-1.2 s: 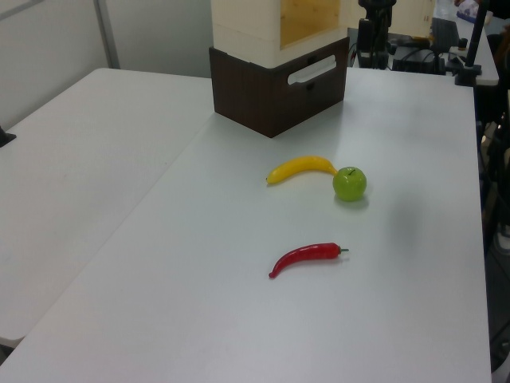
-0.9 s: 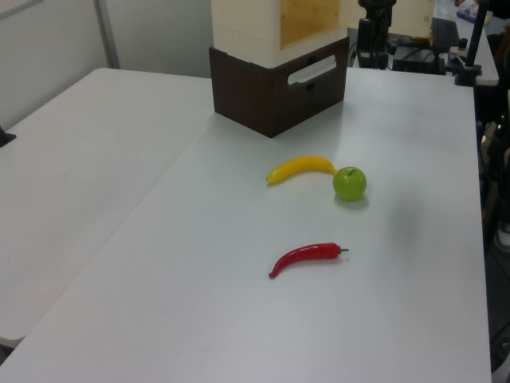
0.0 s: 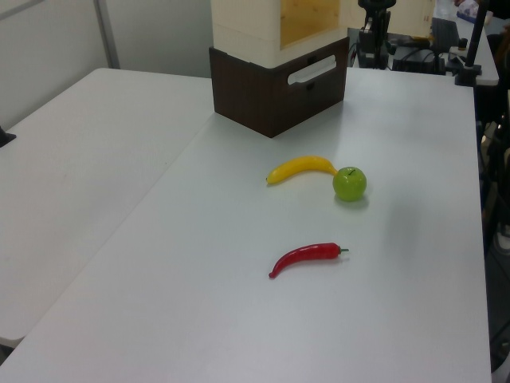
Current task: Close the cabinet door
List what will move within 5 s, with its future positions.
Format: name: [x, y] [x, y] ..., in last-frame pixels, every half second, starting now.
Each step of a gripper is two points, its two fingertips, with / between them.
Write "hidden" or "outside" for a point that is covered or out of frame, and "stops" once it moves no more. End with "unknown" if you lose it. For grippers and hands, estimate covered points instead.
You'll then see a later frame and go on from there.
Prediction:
cream cabinet door with orange handle: [386, 15] [386, 15] [386, 15] [386, 15] [386, 15] [386, 15] [386, 15] [381, 17] [358, 20] [324, 21] [314, 20]
gripper: [374, 64]/[371, 68] [374, 56]/[374, 56] [382, 9]/[382, 9] outside outside outside outside outside outside [338, 1]/[338, 1] outside

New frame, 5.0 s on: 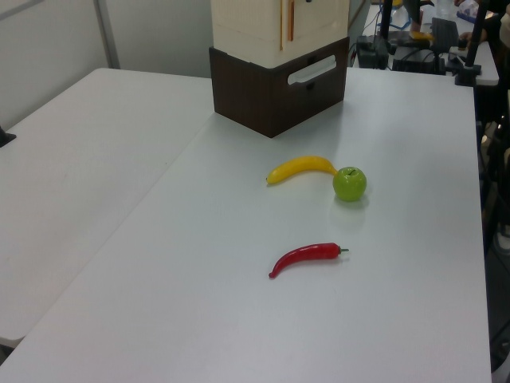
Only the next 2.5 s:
gripper: outside outside [297, 8]/[297, 8] [316, 39]/[316, 39] [337, 68]/[337, 68] [345, 80]/[345, 81]

